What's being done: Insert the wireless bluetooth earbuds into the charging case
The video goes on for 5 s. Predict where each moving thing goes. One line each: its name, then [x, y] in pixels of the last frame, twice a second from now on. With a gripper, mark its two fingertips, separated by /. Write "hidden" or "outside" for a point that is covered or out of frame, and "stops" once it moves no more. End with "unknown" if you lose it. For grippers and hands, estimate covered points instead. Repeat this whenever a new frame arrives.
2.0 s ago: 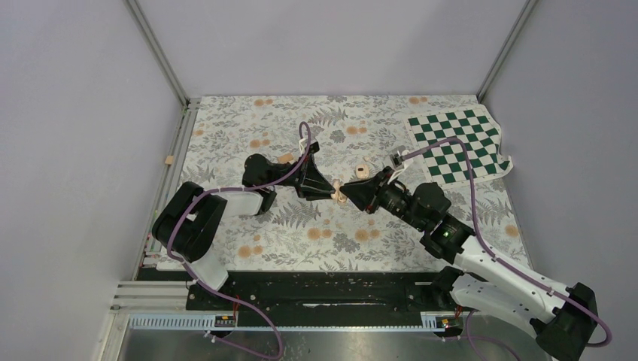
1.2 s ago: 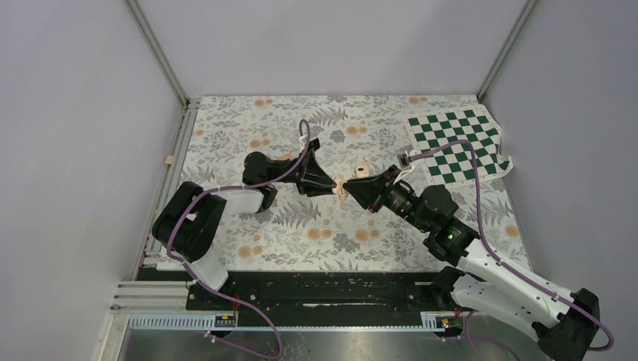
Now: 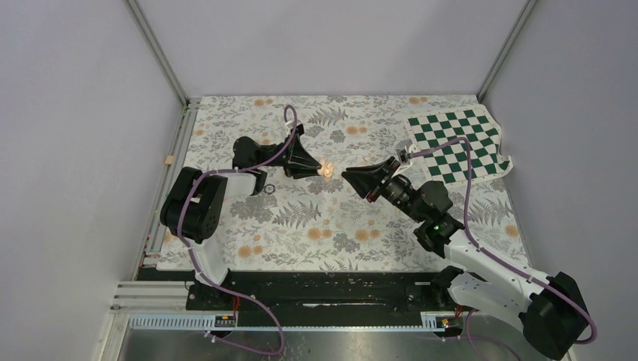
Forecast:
peach charging case 1: [326, 171] [329, 174] [330, 176] [330, 178] [331, 178] [331, 177] [332, 175] [332, 174] [332, 174] [334, 174] [338, 174]
robot's right gripper: [343, 171]/[346, 169] [335, 170]/[337, 167] [333, 170]/[335, 167] [333, 175]/[335, 172] [335, 175]/[337, 172] [335, 173]/[337, 170] [336, 173]/[338, 170] [336, 174]/[338, 172] [335, 176]/[339, 171] [335, 180]/[347, 168] [357, 173]/[374, 168]

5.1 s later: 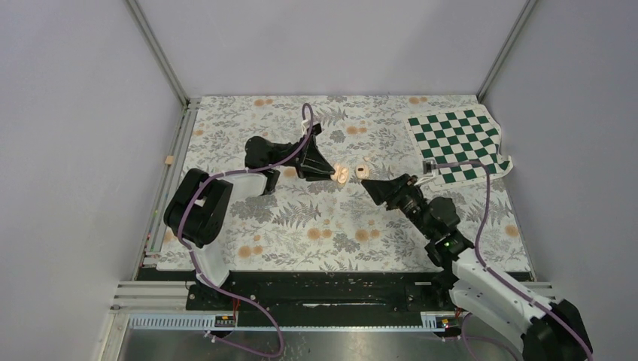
peach charging case 1: [340, 175] [345, 175] [348, 173] [340, 170] [323, 163] [312, 161] [308, 173] [304, 182] stops
robot's left gripper: [336, 175]/[335, 172] [344, 176]/[343, 173] [344, 176]/[343, 173] [340, 176]/[339, 173] [317, 166]/[317, 163] [308, 163]/[309, 160] [304, 180]/[306, 178] [296, 186]/[307, 177] [270, 170]/[288, 163] [268, 200]/[287, 188] [270, 195]/[289, 190]
robot's right gripper: [362, 180]/[370, 181] [342, 182]/[342, 183] [346, 177]/[346, 177] [355, 186]/[354, 187] [365, 194]/[377, 195] [370, 203]/[385, 205] [368, 203]/[385, 206] [367, 204]/[384, 206] [378, 184]/[401, 190] [355, 170]/[380, 170] [356, 174]/[374, 173]

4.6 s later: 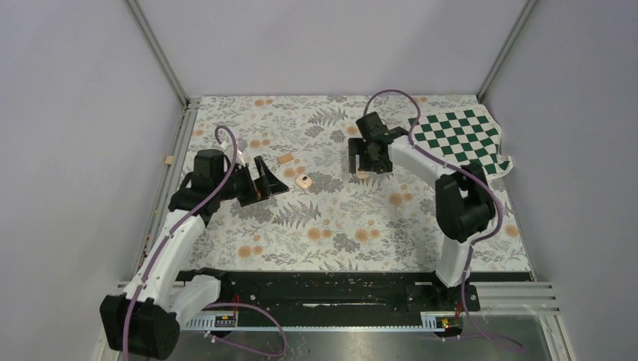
peach charging case 2: [362, 172] [362, 172] [362, 172] [363, 172] [371, 195] [366, 228] [368, 233] [362, 230] [358, 226] stops
robot's left gripper: [269, 196]/[287, 188] [270, 197]/[289, 191] [269, 201]/[289, 193] [269, 202]/[289, 193] [275, 209]/[296, 202] [280, 211]/[301, 203] [287, 211]/[309, 204] [303, 221]/[326, 218] [324, 224]/[343, 218] [339, 222]/[348, 212] [341, 225]/[350, 211]
robot's right gripper: [354, 172]/[378, 172] [356, 173]/[373, 171] [356, 170]/[370, 169] [357, 172]/[370, 171] [364, 192]/[377, 191] [357, 230]/[376, 229] [359, 234]/[378, 236] [357, 226]/[371, 231] [355, 219]/[367, 226] [366, 216]/[379, 224] [357, 213]/[370, 222]

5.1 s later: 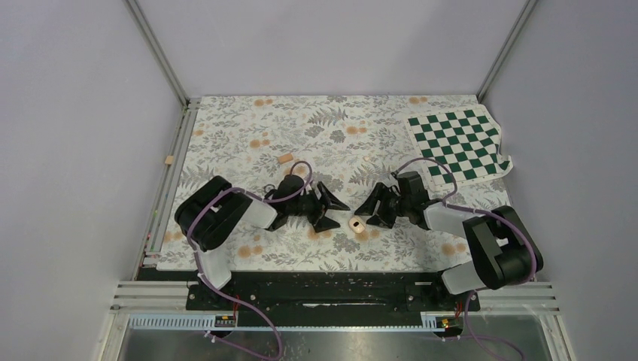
peach charging case 2: [357, 224] [355, 226] [354, 229] [353, 229] [351, 225] [350, 225] [349, 224] [349, 223] [350, 217] [350, 189] [347, 184]
robot's left gripper: [340, 224]/[349, 209] [322, 227]/[332, 212] [319, 229]/[327, 221] [334, 233]/[340, 229] [341, 229]/[344, 227] [338, 225]/[340, 223] [339, 223]/[342, 221] [339, 223]/[342, 221] [323, 216]/[338, 207] [320, 190]/[328, 183] [336, 193]/[340, 187]
robot's right gripper: [356, 213]/[367, 221] [353, 215]/[361, 222] [355, 224]/[364, 231] [352, 224]/[359, 231] [351, 221]/[357, 228] [351, 217]/[358, 224] [350, 217]/[356, 223] [350, 219]/[353, 223] [351, 215]/[354, 219] [351, 186]/[353, 188] [349, 181]/[351, 183]

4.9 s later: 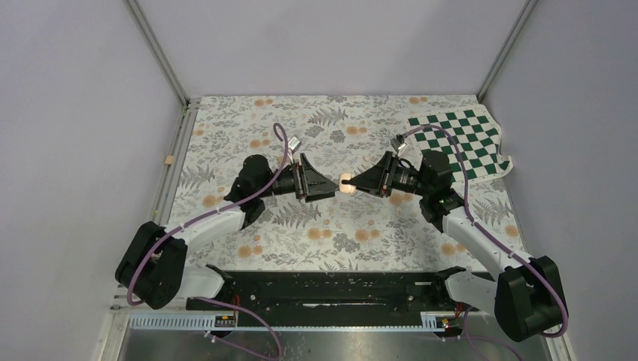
robot's left gripper: [335, 193]/[338, 186] [345, 187]/[344, 181] [348, 186]/[347, 182] [347, 185]/[347, 183] [346, 187]/[345, 184] [343, 184]/[342, 182] [336, 185]/[335, 183] [335, 187]/[335, 187] [335, 178]/[333, 177] stops
robot's right gripper: [350, 181]/[351, 184] [348, 182]/[349, 185] [349, 184]/[350, 186] [348, 183]/[351, 188] [350, 184]/[351, 189] [352, 184]/[355, 190] [370, 174]/[386, 179] [398, 208]/[411, 211] [396, 207]/[405, 212] stops

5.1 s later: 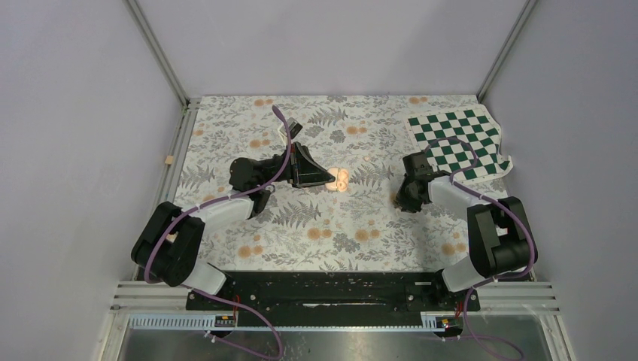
peach earbud 2: [399, 209] [399, 209] [398, 210] hidden hidden hidden hidden hidden hidden [353, 176] [350, 178]
robot's right gripper: [397, 206]/[403, 209] [395, 206]/[405, 211] [395, 208]/[402, 211] [397, 205]/[402, 207] [396, 171]/[400, 172] [393, 201]/[397, 203] [391, 211]/[404, 216] [385, 179]/[397, 184] [365, 163]/[369, 167] [354, 174]/[357, 176] [350, 176]/[352, 177]

